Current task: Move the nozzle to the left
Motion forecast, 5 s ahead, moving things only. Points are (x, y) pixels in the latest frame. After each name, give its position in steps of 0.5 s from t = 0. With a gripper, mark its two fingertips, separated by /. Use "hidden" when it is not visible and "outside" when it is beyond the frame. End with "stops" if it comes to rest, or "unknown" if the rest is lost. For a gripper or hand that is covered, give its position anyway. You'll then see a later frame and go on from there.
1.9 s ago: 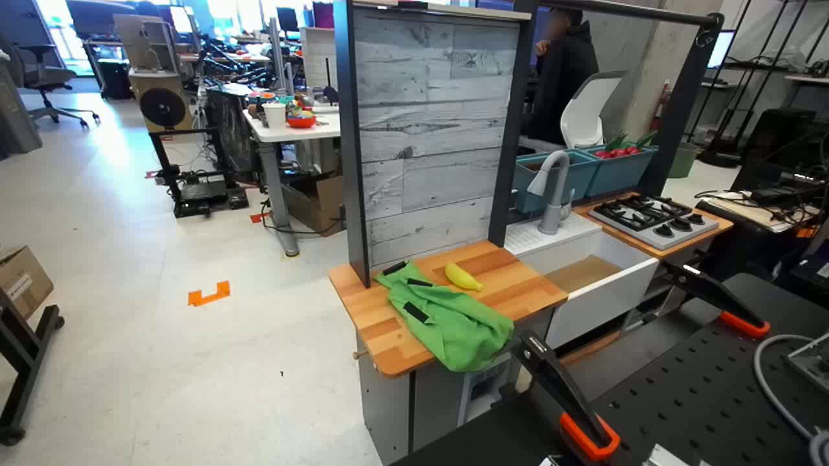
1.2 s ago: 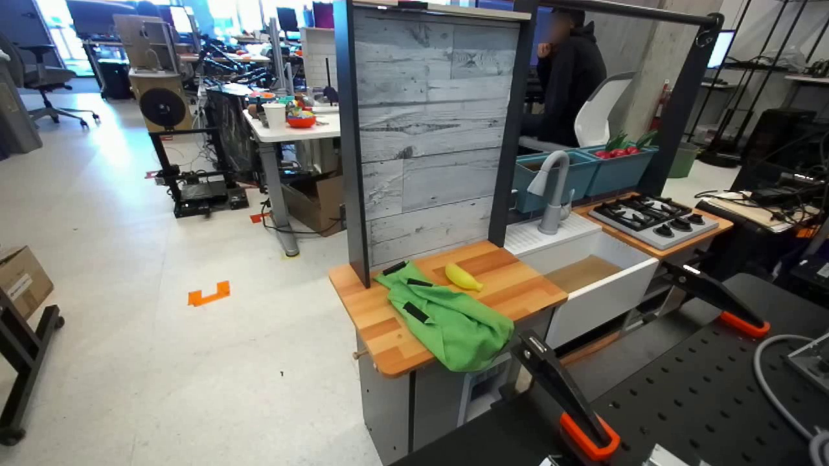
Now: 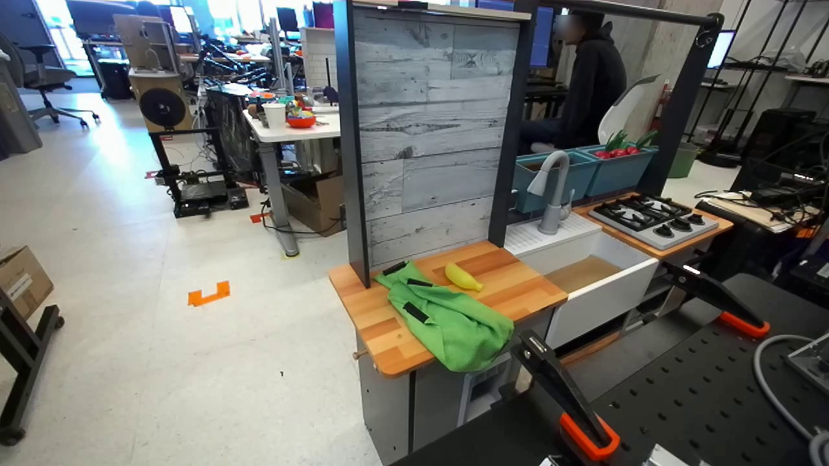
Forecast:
gripper: outside (670, 0)/(605, 22) (622, 66)/(567, 80) (577, 107)/(527, 112) (579, 119)/(532, 121) (593, 125)/(547, 123) (606, 139)/(561, 132) (612, 150)/(567, 141) (604, 155)/(560, 146) (589, 161)/(547, 151) (571, 162)/(530, 152)

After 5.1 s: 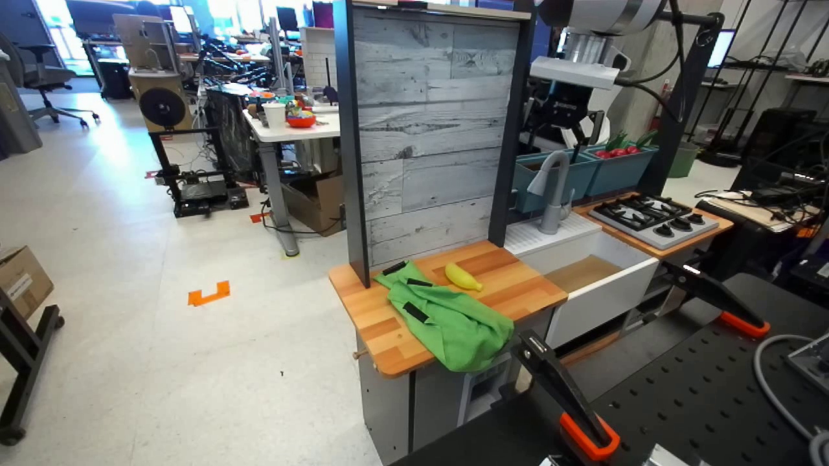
gripper: (572, 162)/(531, 153) (576, 163)/(537, 153) (574, 165)/(536, 155) (565, 167)/(549, 163) (561, 166)/(551, 164) (567, 167)/(556, 166) (572, 167)/(562, 166) (583, 168)/(572, 168) (586, 168)/(576, 168) (591, 167)/(577, 168) (613, 165)/(576, 168)

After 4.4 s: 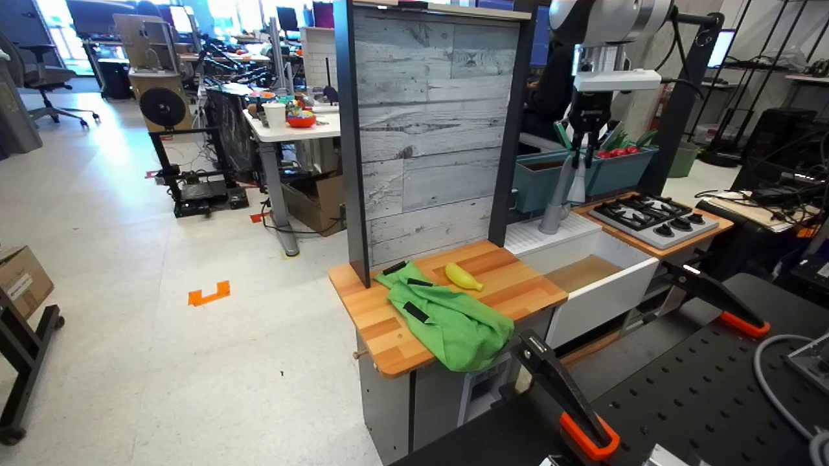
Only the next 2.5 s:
gripper: (588, 168)/(577, 168) (609, 166)/(576, 168) (616, 165)/(576, 169) (615, 162)/(576, 166) (622, 150)/(583, 152) (636, 136)/(595, 135)

